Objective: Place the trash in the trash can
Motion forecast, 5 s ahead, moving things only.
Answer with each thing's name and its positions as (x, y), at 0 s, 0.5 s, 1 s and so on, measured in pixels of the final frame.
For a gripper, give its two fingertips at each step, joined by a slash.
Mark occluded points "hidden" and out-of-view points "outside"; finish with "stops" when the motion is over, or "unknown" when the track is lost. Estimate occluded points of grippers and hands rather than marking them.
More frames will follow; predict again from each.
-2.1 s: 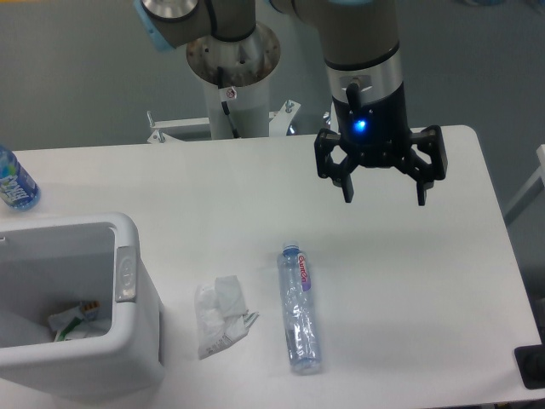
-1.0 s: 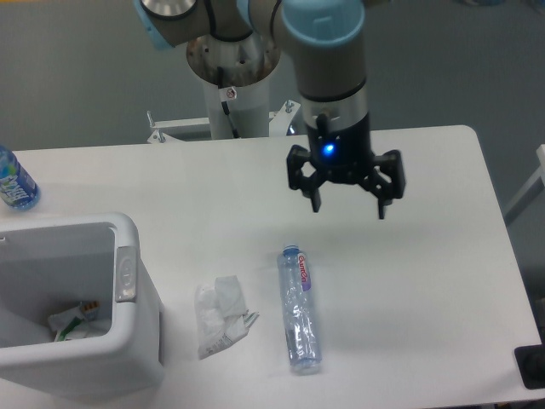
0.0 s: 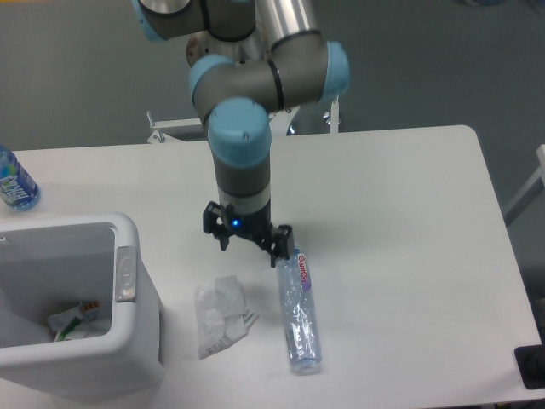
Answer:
crumpled white plastic wrapper: (222, 316) (222, 316) (222, 316) (222, 316) (224, 318) (210, 327) (216, 351) (176, 344) (77, 300) (20, 281) (63, 315)
gripper: (272, 263)/(227, 247) (266, 284)/(223, 269) (256, 287)/(214, 271) (252, 292)/(211, 275) (241, 293)/(227, 287) (236, 295)/(236, 295) (254, 323)/(254, 323) (224, 306)/(224, 306) (125, 268)/(125, 268) (69, 256)/(67, 255) (105, 264)/(41, 229)

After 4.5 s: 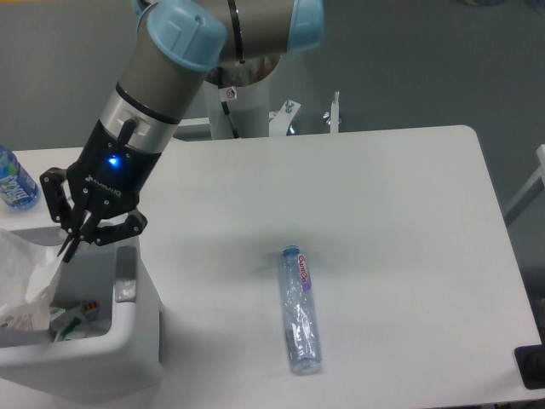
crumpled white plastic wrapper: (20, 281) (63, 315) (87, 333) stops
gripper: (69, 256)/(67, 255) (105, 264)/(41, 229) (179, 267)/(112, 238) (300, 265)/(231, 262) (354, 292)/(290, 295) (375, 304)/(315, 307) (347, 335)/(293, 340) (338, 342)/(287, 345) (334, 347)/(284, 348) (326, 350)/(277, 350) (324, 349)/(276, 349)

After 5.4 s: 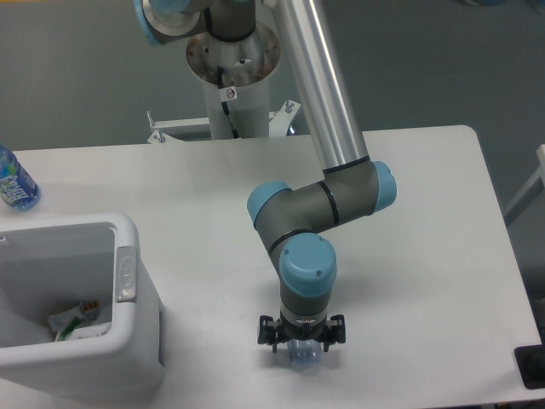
clear plastic bottle with red label: (300, 310) (298, 310) (297, 310) (297, 311) (298, 313) (300, 315) (300, 327) (279, 328) (210, 314) (116, 291) (52, 305)
gripper: (326, 347)/(279, 347) (321, 346)/(283, 347) (319, 347)/(286, 347) (318, 347)/(287, 347) (318, 347)/(288, 347) (323, 349)/(291, 349) (333, 369)/(295, 372) (325, 372)/(279, 377) (259, 336)/(201, 333) (135, 325)/(73, 315) (49, 352)/outside

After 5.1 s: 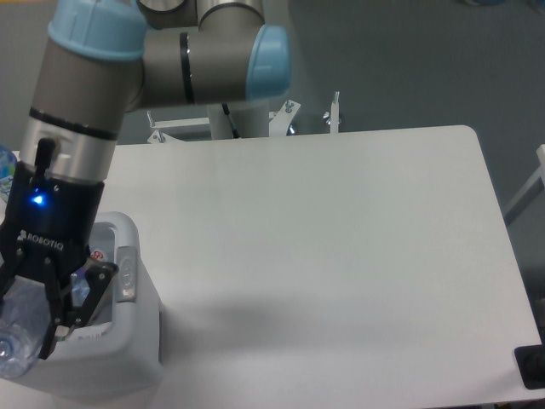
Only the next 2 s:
clear plastic bottle with red label: (45, 307) (75, 318) (92, 327) stops
gripper: (51, 353)/outside (66, 351)/outside (147, 341)/(64, 325) (298, 310)/(218, 309) (372, 246)/(304, 242)

